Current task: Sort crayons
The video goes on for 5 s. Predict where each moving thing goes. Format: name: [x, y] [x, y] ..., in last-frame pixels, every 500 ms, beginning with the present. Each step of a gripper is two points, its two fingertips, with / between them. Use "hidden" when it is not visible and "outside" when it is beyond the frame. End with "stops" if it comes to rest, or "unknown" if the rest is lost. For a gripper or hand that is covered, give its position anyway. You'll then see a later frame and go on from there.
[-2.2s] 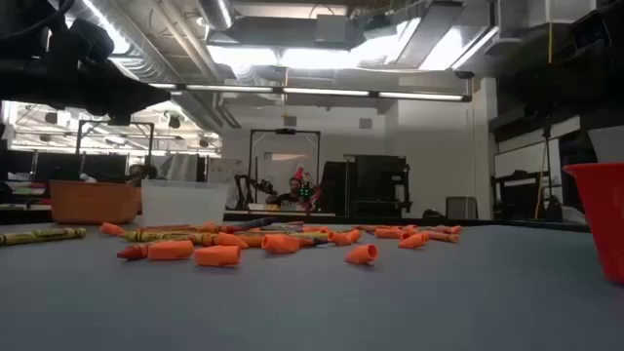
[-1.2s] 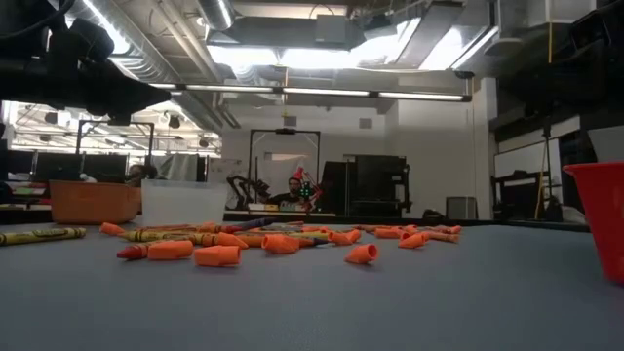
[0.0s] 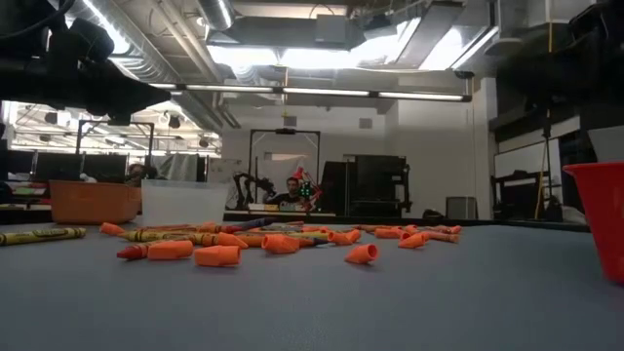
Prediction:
orange crayon: [436, 229] [436, 229] [436, 229] [436, 229] [436, 229] [436, 229] [438, 228] [445, 224] [451, 221] [470, 195] [514, 154]
robot's right gripper: [514, 61]/[502, 71] [495, 55]/[492, 67] [477, 69]/[484, 77] [453, 120]/[463, 124] [441, 189]/[452, 193] [436, 215]/[447, 218] [441, 231]/[452, 233] [449, 233]/[451, 234] [448, 227]/[450, 227] [446, 199]/[447, 201] [471, 152]/[472, 155]

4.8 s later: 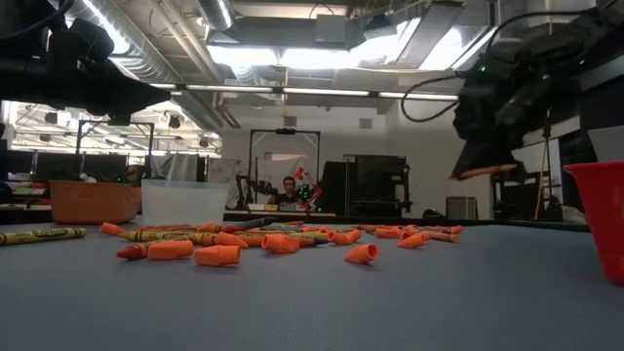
orange crayon: [487, 172] [554, 128] hidden hidden hidden hidden hidden hidden hidden hidden hidden
robot's left gripper: [171, 98]/[171, 98] [171, 98]/[171, 98] [171, 98]/[171, 98] [171, 98]/[171, 98] [171, 98]/[171, 98] [170, 96]/[170, 96] [163, 64]/[163, 64] [169, 38]/[167, 36] [188, 49]/[180, 35] [214, 97]/[211, 89] [194, 172]/[195, 171]
robot's right gripper: [460, 171]/[461, 173] [508, 125]/[509, 130] outside outside outside outside outside outside outside/[622, 93] [505, 87]/[501, 110] [488, 90]/[486, 108]

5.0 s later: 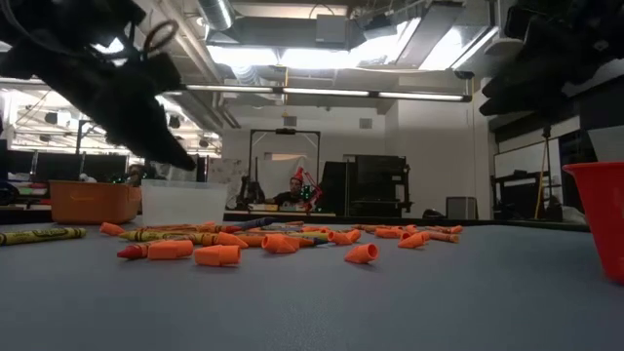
red-orange crayon: [166, 229] [166, 229] [167, 229] [170, 229] [179, 217] [199, 186] [224, 159] [239, 137] [213, 145] [171, 171] [164, 175]
robot's left gripper: [194, 172]/[195, 171] [180, 214]/[182, 214] [168, 235]/[170, 236] [164, 238]/[165, 239] [167, 237]/[167, 237] [199, 197]/[199, 197] [231, 151]/[230, 151] [245, 152]/[245, 152] [219, 135]/[220, 135] [177, 177]/[178, 177] [177, 177]/[177, 178]

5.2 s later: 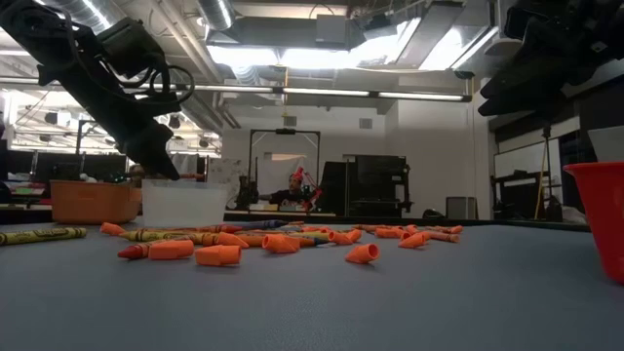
robot's left gripper: [177, 177]/[178, 178] [181, 171]/[186, 173] [180, 130]/[181, 122] [74, 156]/[79, 146] [49, 207]/[53, 199] [49, 230]/[55, 225] [57, 230]/[64, 226] [52, 231]/[59, 228] [46, 232]/[53, 229] [25, 235]/[32, 233] [14, 236]/[21, 235]

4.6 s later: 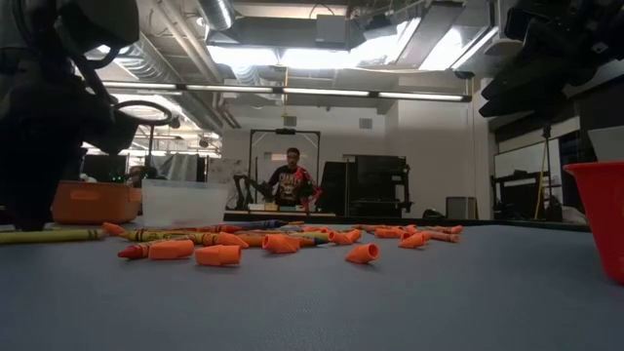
yellow crayon: [19, 234] [16, 233] [14, 232] [21, 220] [73, 181] [134, 153] [150, 142] [138, 142] hidden hidden hidden
robot's left gripper: [24, 235]/[31, 234] [14, 236]/[21, 235] [5, 243]/[7, 243] [22, 225]/[23, 225] [105, 178]/[106, 177] [156, 149]/[156, 149] [166, 136]/[166, 136] [148, 137]/[149, 137] [133, 144]/[135, 144] stops
robot's right gripper: [487, 93]/[486, 110] [487, 92]/[486, 109] [487, 92]/[486, 109] [487, 92]/[486, 109] [487, 92]/[486, 109] [487, 92]/[486, 109] [487, 92]/[486, 109] [487, 92]/[485, 109] [487, 92]/[485, 109] [486, 92]/[485, 109] [468, 89]/[474, 101]

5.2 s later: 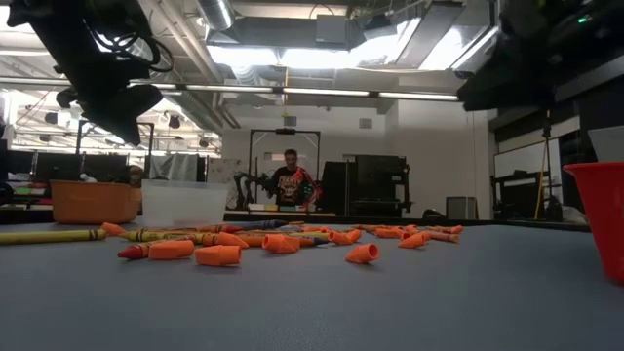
red crayon: [425, 230] [425, 230] [425, 230] [425, 230] [426, 230] [430, 230] [434, 229] [433, 223] [424, 207] [473, 164] [559, 104]
robot's right gripper: [459, 93]/[467, 105] [443, 149]/[456, 154] [437, 202]/[452, 203] [436, 229]/[451, 229] [437, 231]/[452, 231] [436, 231]/[451, 231] [435, 230]/[444, 230] [438, 229]/[440, 229] [424, 212]/[426, 213] [417, 165]/[417, 168] [520, 96]/[517, 102]

